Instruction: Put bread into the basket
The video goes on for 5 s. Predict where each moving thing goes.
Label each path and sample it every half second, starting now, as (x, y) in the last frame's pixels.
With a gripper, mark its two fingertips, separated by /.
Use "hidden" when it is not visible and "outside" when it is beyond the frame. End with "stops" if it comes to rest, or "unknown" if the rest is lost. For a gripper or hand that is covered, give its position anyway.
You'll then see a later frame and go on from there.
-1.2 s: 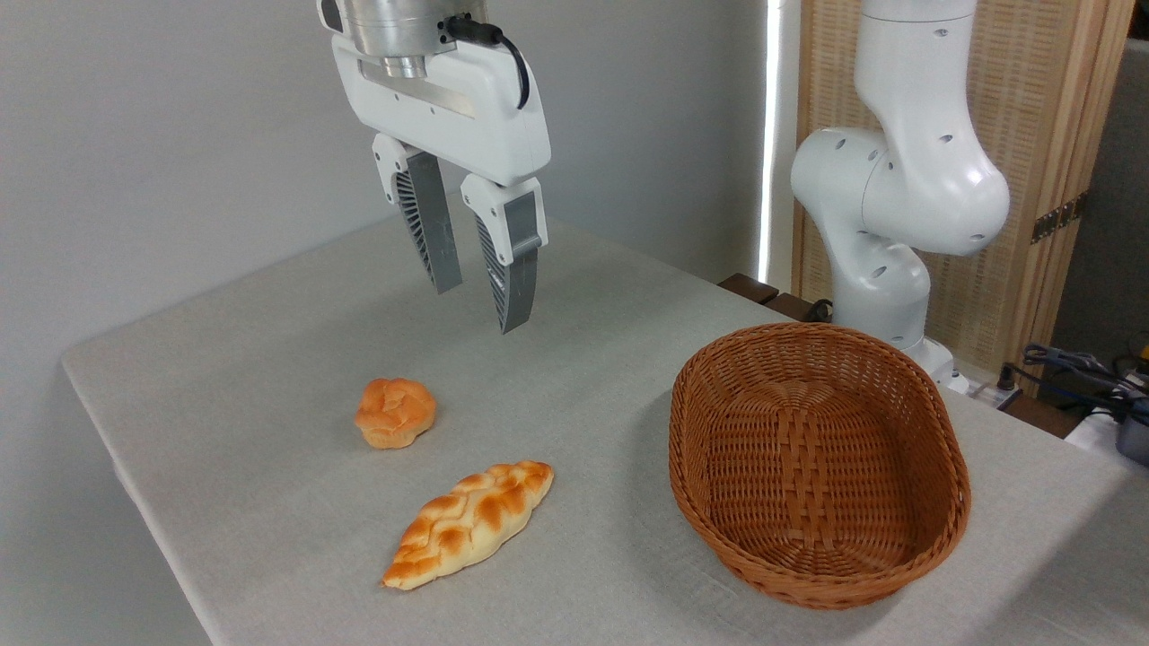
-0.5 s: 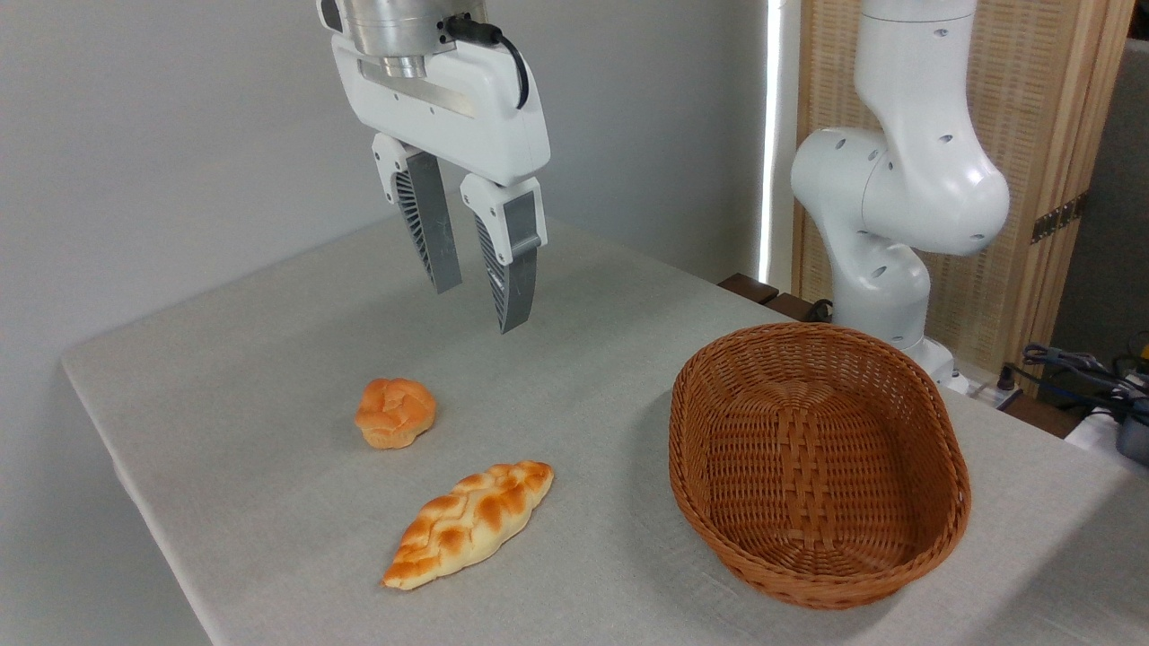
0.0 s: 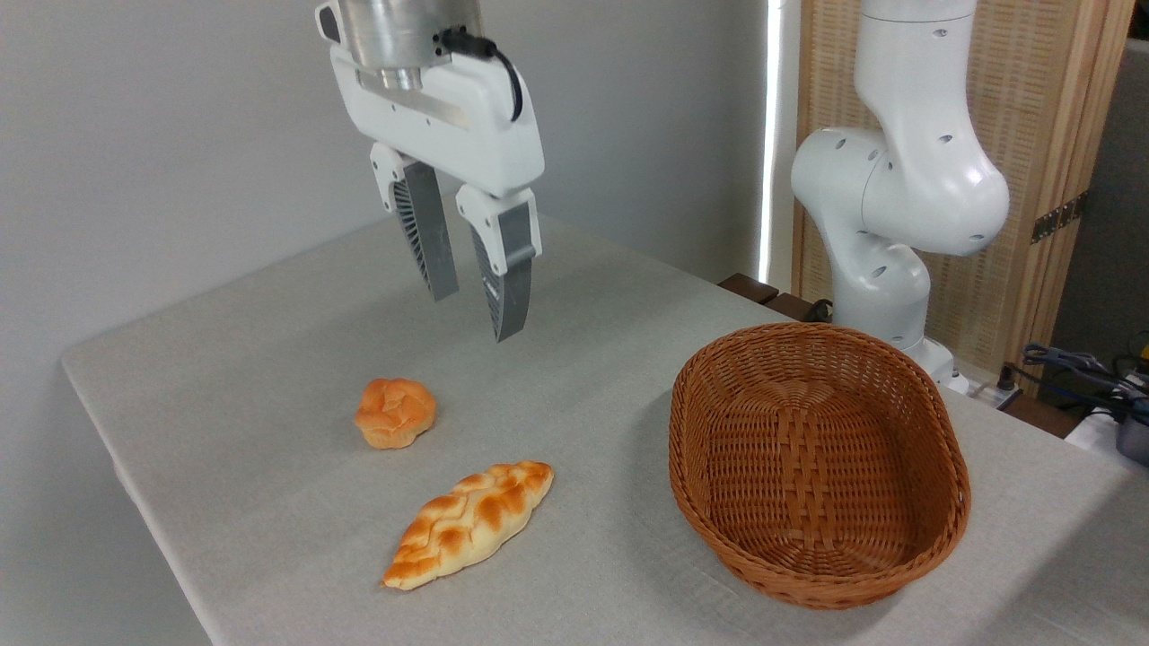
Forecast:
long braided bread: (467, 526) (467, 526) (467, 526) (467, 526) (467, 526) (467, 526) (467, 526) (467, 526) (467, 526) (464, 524) (480, 401)
robot gripper: (445, 296)/(510, 337) (443, 380)/(505, 424) (440, 465)/(501, 511) (447, 469)/(508, 516) (450, 479)/(508, 524) (452, 484)/(509, 529) (458, 492)/(513, 537) (458, 494)/(512, 537) (458, 495)/(511, 534) (463, 499)/(500, 526) (481, 380)/(515, 402)

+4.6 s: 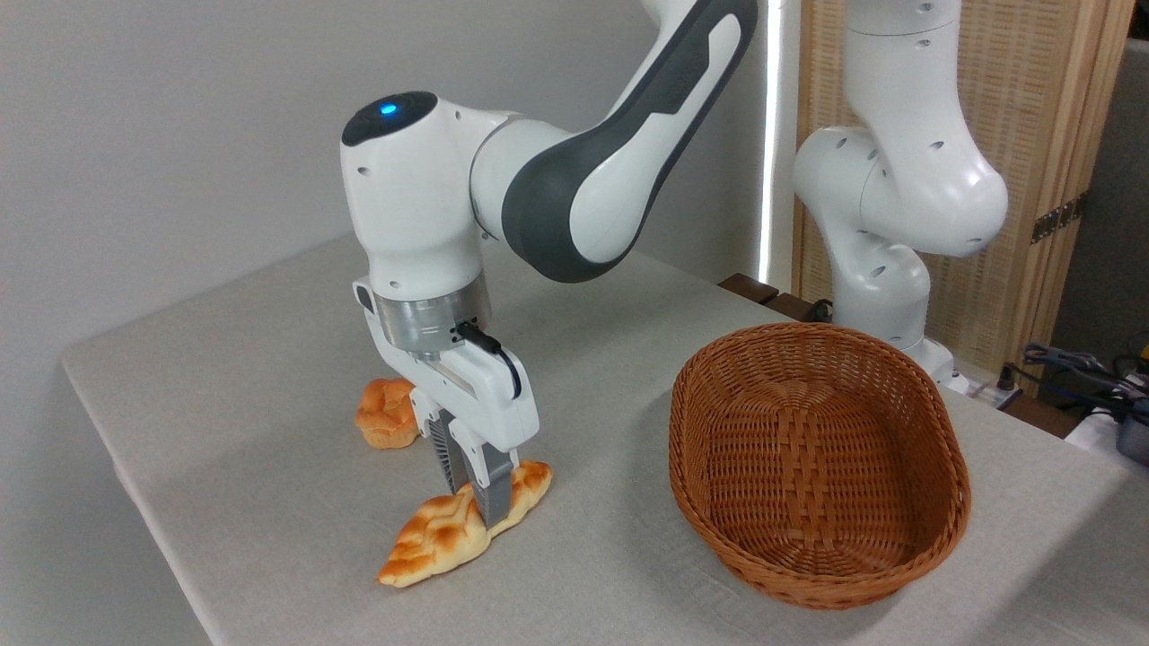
long braided bread: (463, 524) (485, 370) (630, 353) (776, 336) (780, 354) (781, 355) (784, 403) (785, 415) stops
robot gripper: (465, 501)/(497, 524) (485, 350)/(519, 371) (632, 340)/(653, 362) (779, 330)/(788, 352) (784, 349)/(793, 372) (785, 350)/(795, 378) (782, 340)/(797, 387) (741, 313)/(752, 359) (619, 277)/(647, 328) (480, 272)/(533, 322) (437, 290)/(500, 333)

